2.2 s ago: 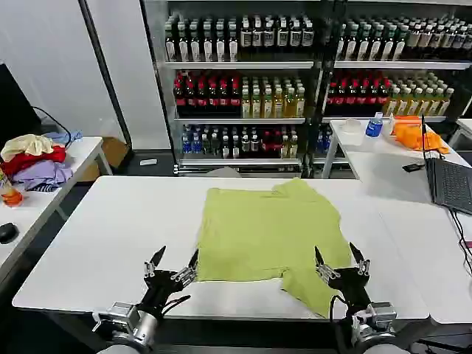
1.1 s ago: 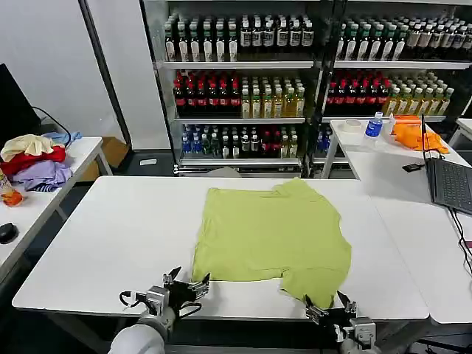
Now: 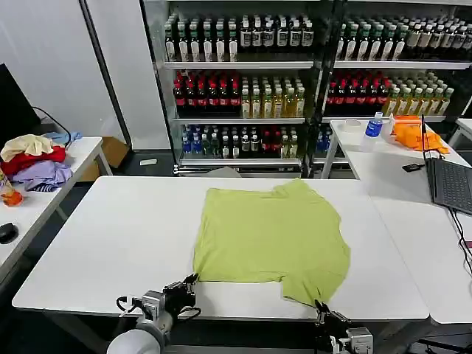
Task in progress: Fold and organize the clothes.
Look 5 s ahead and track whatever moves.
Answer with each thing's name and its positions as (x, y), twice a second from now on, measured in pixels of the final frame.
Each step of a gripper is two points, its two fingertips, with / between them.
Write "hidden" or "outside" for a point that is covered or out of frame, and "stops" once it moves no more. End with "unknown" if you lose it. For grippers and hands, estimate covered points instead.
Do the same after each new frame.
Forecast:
lime green T-shirt: (272, 239) (270, 237) (267, 232) (266, 227) (266, 226) (266, 226) (266, 226) (266, 226) (269, 227) (272, 232) (272, 244)
robot's left gripper: (196, 276)/(198, 276) (187, 269)/(189, 269) (187, 254)/(189, 255) (196, 240)/(198, 240) (184, 230)/(206, 233) (184, 227)/(206, 229) (185, 237)/(207, 239) (194, 244)/(199, 244) (198, 249)/(199, 249) (204, 252)/(205, 252) (200, 264)/(200, 264)
robot's right gripper: (322, 296)/(322, 296) (329, 277)/(329, 277) (324, 251)/(324, 251) (317, 223)/(317, 223) (302, 218)/(325, 211) (305, 221)/(329, 213) (327, 239)/(351, 233) (340, 249)/(341, 249) (340, 253)/(340, 253) (345, 256)/(345, 256) (350, 269)/(350, 269)

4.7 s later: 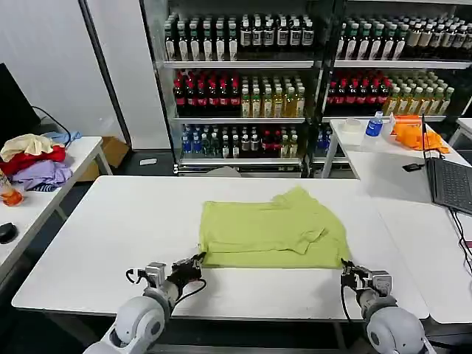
lime green T-shirt: (274, 235) (271, 250) (271, 257) (271, 262) (271, 262) (271, 262) (271, 261) (271, 260) (271, 257) (271, 258) (274, 266)
robot's left gripper: (205, 254)/(205, 255) (183, 271)/(207, 274) (166, 277)/(192, 281) (158, 247)/(182, 250) (169, 226)/(191, 228) (180, 226)/(201, 229) (197, 226)/(197, 226) (201, 228)/(202, 228) (198, 221)/(199, 221) (199, 222)/(200, 223) (201, 243)/(202, 244)
robot's right gripper: (347, 259)/(347, 259) (340, 280)/(367, 276) (348, 272)/(377, 267) (322, 228)/(347, 224) (303, 206)/(324, 203) (294, 205)/(314, 202) (301, 210)/(301, 210) (302, 211)/(302, 211) (307, 205)/(307, 205) (320, 206)/(320, 206) (335, 222)/(335, 222)

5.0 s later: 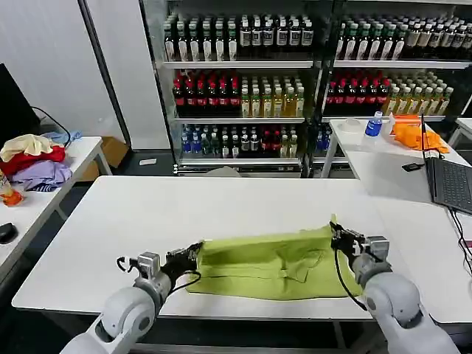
lime green T-shirt: (274, 266) (274, 271) (274, 271) (274, 272) (269, 271) (245, 268) (220, 264) (224, 264) (234, 264) (244, 264) (245, 265)
robot's left gripper: (201, 243)/(202, 244) (203, 257)/(204, 257) (190, 258)/(213, 264) (194, 263)/(213, 266) (208, 268)/(208, 268) (210, 267)/(210, 267) (168, 252)/(168, 252) (153, 236)/(153, 236) (205, 234)/(205, 234) (239, 249)/(257, 243) (259, 251)/(278, 249)
robot's right gripper: (335, 222)/(335, 222) (338, 237)/(338, 237) (326, 244)/(351, 242) (334, 245)/(360, 243) (340, 253)/(367, 252) (341, 254)/(368, 253) (342, 252)/(369, 251) (340, 251)/(368, 249) (337, 248)/(364, 245) (336, 244)/(362, 241) (335, 243)/(361, 240)

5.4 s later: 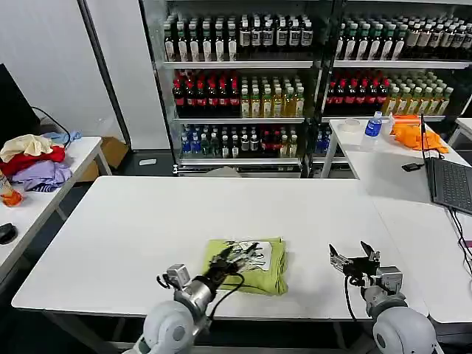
lime green T-shirt: (246, 266) (246, 266) (246, 266) (248, 265) (216, 258) (105, 225) (132, 238) (179, 237) (221, 235) stops
robot's left gripper: (244, 249)/(264, 247) (209, 254)/(229, 252) (215, 259)/(232, 256) (220, 258)/(222, 257) (214, 255)/(215, 255) (111, 214)/(112, 214) (127, 224)/(127, 224) (200, 235)/(201, 235) (238, 216)/(259, 230) (219, 206)/(242, 211) (167, 212)/(190, 210)
robot's right gripper: (335, 243)/(362, 240) (335, 243)/(362, 240) (337, 244)/(364, 241) (337, 243)/(364, 240) (338, 241)/(365, 238) (335, 231)/(362, 229) (334, 233)/(361, 230) (337, 237)/(365, 235) (335, 234)/(362, 232) (310, 225)/(335, 223) (257, 219)/(278, 219)

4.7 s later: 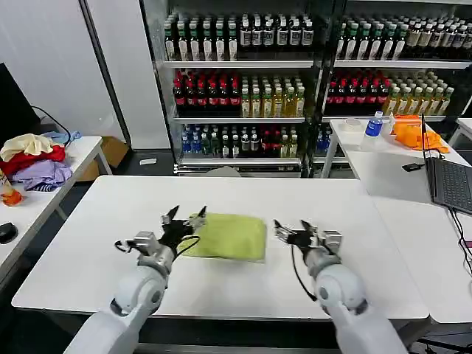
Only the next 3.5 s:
lime green T-shirt: (223, 236) (223, 236) (223, 236) (235, 232) (251, 227) (256, 226) stops
robot's left gripper: (193, 206)/(216, 208) (158, 216)/(182, 214) (154, 222)/(178, 220) (152, 227)/(175, 224) (155, 228)/(178, 226) (158, 229)/(181, 227) (161, 227)/(185, 226) (163, 226)/(188, 227)
robot's right gripper: (287, 220)/(310, 219) (257, 224)/(262, 224) (261, 225)/(261, 225) (268, 221)/(268, 221) (277, 210)/(293, 209) (287, 202)/(308, 197) (296, 206)/(320, 200) (304, 218)/(330, 213)

